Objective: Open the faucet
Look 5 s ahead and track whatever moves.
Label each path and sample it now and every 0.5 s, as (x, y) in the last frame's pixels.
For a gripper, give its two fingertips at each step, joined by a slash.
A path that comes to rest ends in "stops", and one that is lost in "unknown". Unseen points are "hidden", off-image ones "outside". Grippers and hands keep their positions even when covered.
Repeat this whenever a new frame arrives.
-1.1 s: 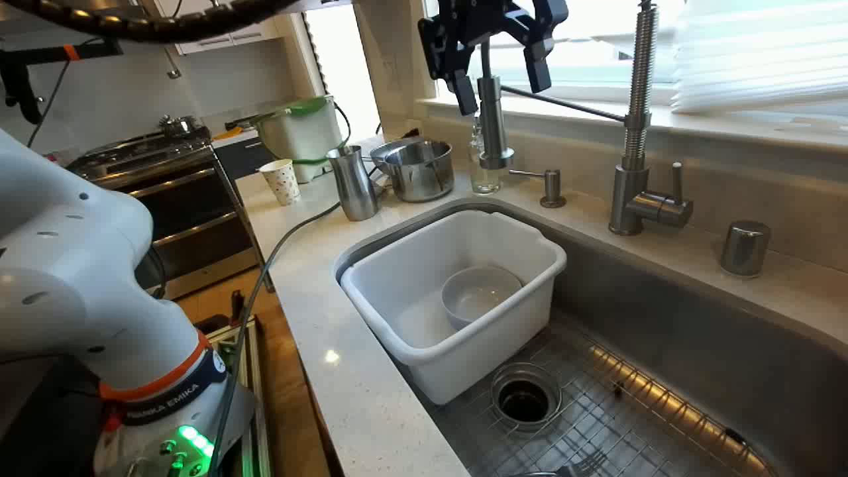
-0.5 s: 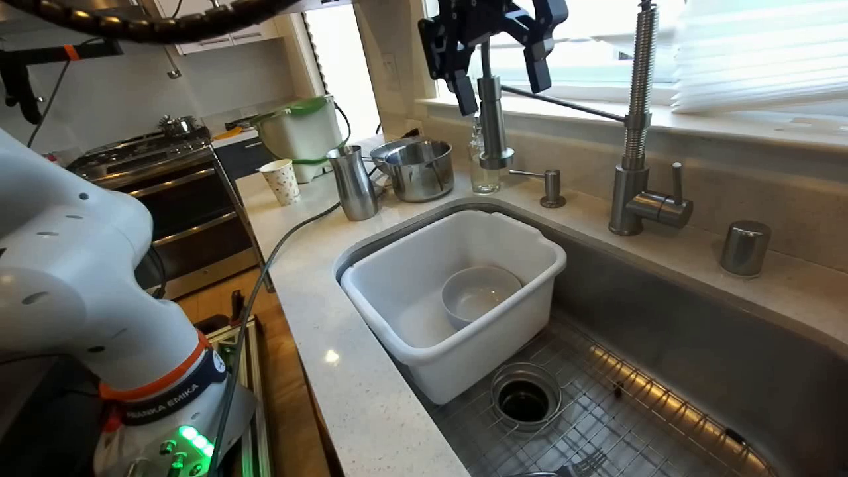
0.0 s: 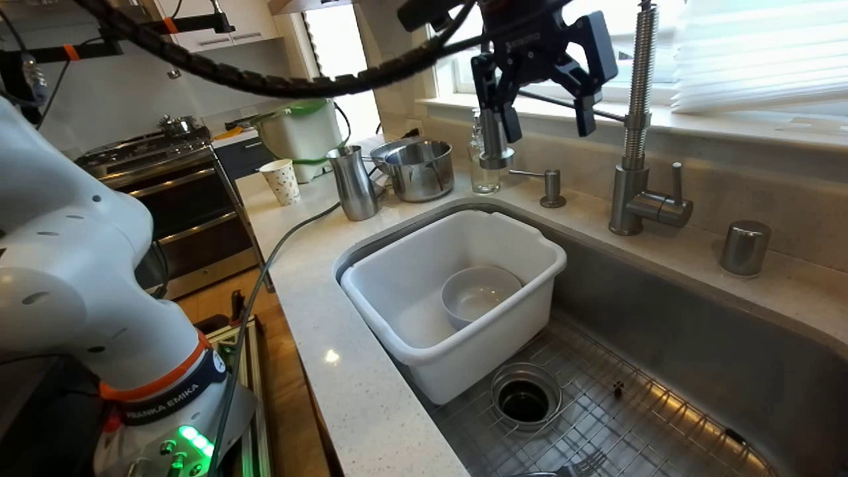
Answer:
gripper: (588, 134)/(519, 141) (676, 154)/(597, 152) (698, 167)/(617, 161) (718, 169)/(639, 162) (736, 180)/(658, 173) (749, 182)/(671, 175) (763, 183)/(682, 176) (785, 188)/(699, 180) (811, 168)/(714, 161) (740, 147)/(644, 132) (633, 110)/(546, 87)

